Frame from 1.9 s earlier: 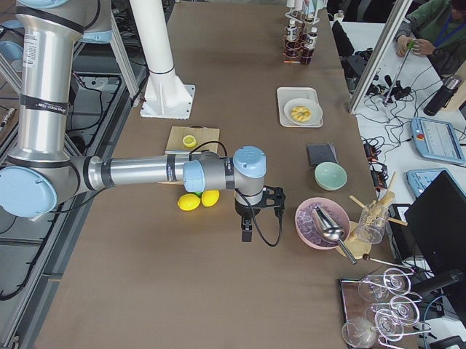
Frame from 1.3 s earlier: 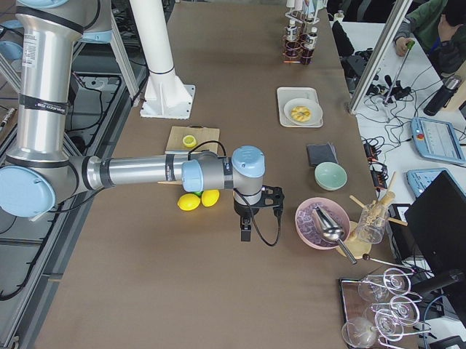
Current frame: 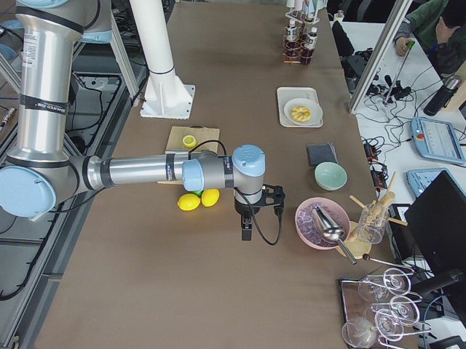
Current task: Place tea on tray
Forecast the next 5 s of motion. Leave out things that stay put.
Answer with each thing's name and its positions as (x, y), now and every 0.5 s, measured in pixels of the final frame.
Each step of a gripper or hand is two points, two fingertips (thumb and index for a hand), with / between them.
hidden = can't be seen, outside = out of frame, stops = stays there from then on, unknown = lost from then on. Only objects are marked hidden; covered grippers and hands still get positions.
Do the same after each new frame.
robot's left gripper: outside outside outside outside (279, 2)/(276, 8) (284, 11)/(283, 18) (287, 21)/(287, 28) (289, 25)/(288, 31) (289, 26)/(288, 32) (289, 28)/(289, 31) (290, 22)/(290, 24)
robot's right gripper: (247, 215)/(246, 238) (247, 215)/(247, 238) (263, 200)/(265, 223) (267, 196)/(271, 220) (272, 183)/(279, 205) (272, 175)/(280, 197) stops

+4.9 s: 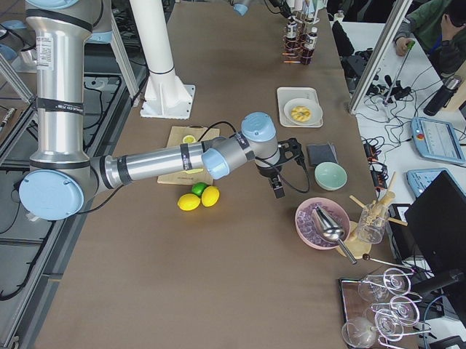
tea bottle with white cap: (291, 36) (291, 24) (292, 12) (286, 20) (276, 42) (265, 65) (267, 79) (266, 83) stops
hand on the right: (453, 23)/(445, 15) (451, 26)/(441, 17) (449, 28)/(438, 19) (446, 30)/(434, 22) (443, 32)/(431, 24) (440, 33)/(427, 26) (445, 31)/(433, 23) (448, 29)/(437, 21) (451, 27)/(442, 18) (454, 25)/(445, 16) (452, 28)/(443, 20)
robot's left gripper: (290, 25)/(289, 28) (292, 15)/(292, 17) outside outside (281, 17)/(279, 20) (267, 51)/(265, 54) (267, 68)/(265, 72) (267, 72)/(265, 75) (264, 73)/(263, 77) stops
robot's right gripper: (271, 174)/(279, 195) (271, 175)/(279, 196) (271, 175)/(279, 196) (271, 174)/(279, 195) (272, 170)/(281, 190) (272, 166)/(282, 186) stops

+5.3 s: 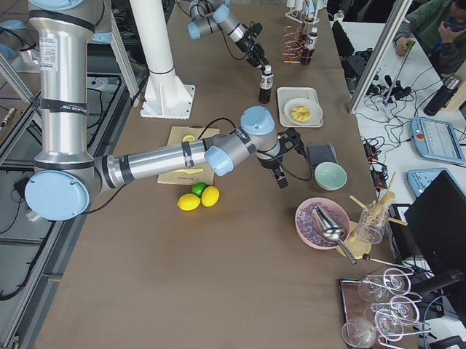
hand on the right: (451, 29)/(442, 22) (450, 28)/(440, 21) (449, 28)/(438, 19) (450, 25)/(440, 16) (452, 23)/(444, 14) (456, 25)/(448, 17) (462, 28)/(457, 22) (461, 27)/(454, 20) (464, 22)/(460, 13) stops
robot's left gripper: (265, 66)/(262, 73) (269, 53)/(265, 61) (272, 40)/(269, 46) (269, 36)/(265, 44) (263, 33)/(258, 40) stops
robot's right gripper: (273, 165)/(283, 184) (278, 154)/(288, 173) (285, 107)/(295, 124) (271, 74)/(282, 87) (259, 56)/(269, 69) (256, 55)/(263, 66) (262, 64)/(269, 75) (265, 67)/(271, 77) (267, 64)/(273, 72) (268, 66)/(273, 73) (270, 67)/(273, 72)

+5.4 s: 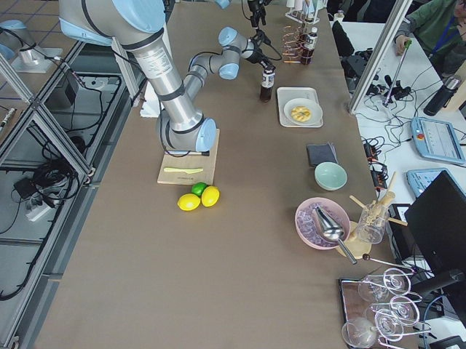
tea bottle with white cap: (267, 83) (279, 81) (290, 79) (298, 78) (298, 79) stops
hand on the right: (464, 25)/(459, 16) (464, 25)/(459, 17) (464, 26)/(459, 19) (464, 26)/(459, 20) (464, 26)/(459, 20) (464, 26)/(459, 20) (464, 26)/(459, 20) (464, 27)/(459, 21) (451, 30)/(447, 28) (434, 32)/(430, 36) (417, 35)/(413, 44)
robot's left gripper: (261, 31)/(255, 38) (261, 31)/(256, 37) (261, 28)/(256, 34) (261, 27)/(256, 33) (262, 27)/(257, 33) (262, 27)/(257, 33) (266, 12)/(261, 17) outside outside outside outside/(244, 0)
robot's right gripper: (273, 64)/(275, 68) (289, 56)/(291, 60) (302, 54)/(305, 57) (303, 61)/(306, 64) (303, 63)/(306, 66) (301, 59)/(306, 67) (301, 69)/(307, 82) (297, 105)/(299, 120) (282, 155)/(284, 174) (260, 202)/(260, 223) (252, 235)/(253, 260)

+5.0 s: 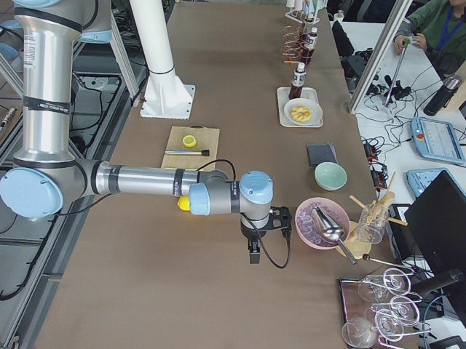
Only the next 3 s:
metal rod with green handle: (397, 71) (400, 64) (402, 57) (398, 59) (393, 62) (390, 65) (391, 67)
robot's right gripper: (252, 235)/(253, 260) (249, 246)/(252, 272) (246, 249)/(249, 275) (245, 250)/(248, 276) stops

